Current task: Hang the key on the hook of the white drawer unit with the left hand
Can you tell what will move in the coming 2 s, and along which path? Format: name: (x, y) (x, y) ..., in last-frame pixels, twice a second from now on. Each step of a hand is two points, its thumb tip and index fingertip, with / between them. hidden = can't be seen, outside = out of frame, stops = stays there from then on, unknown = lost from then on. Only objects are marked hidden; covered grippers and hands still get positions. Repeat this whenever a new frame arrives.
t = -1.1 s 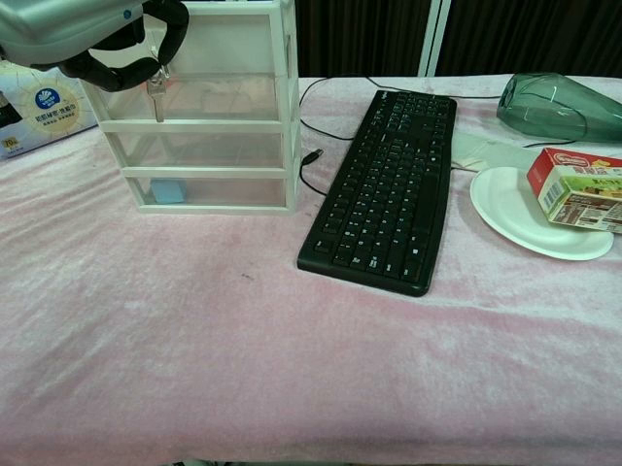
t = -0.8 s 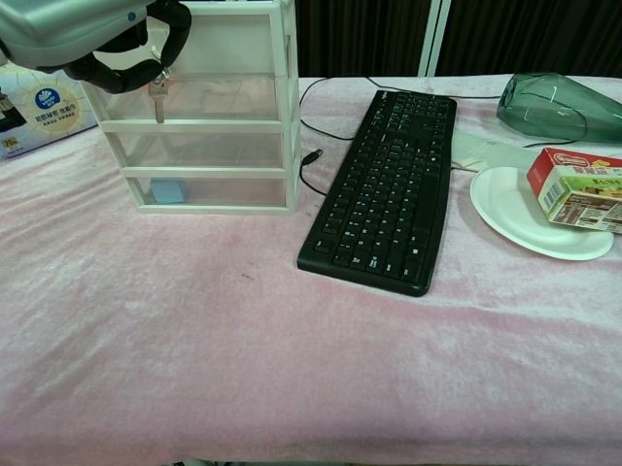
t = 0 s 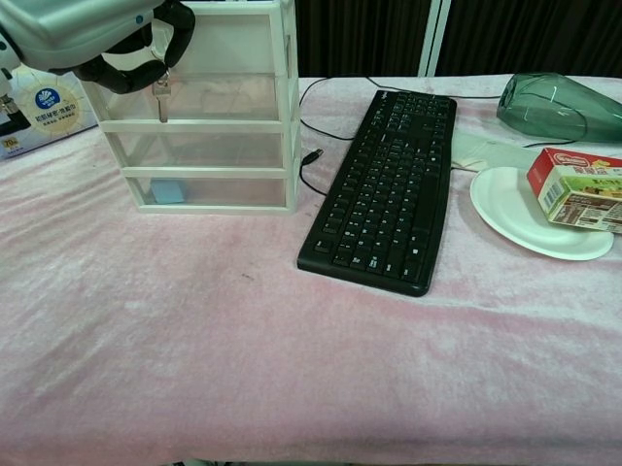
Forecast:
left robot hand: (163, 67)/(170, 62) (168, 68)/(175, 63) (164, 85)/(181, 57) (123, 77)/(146, 32) outside

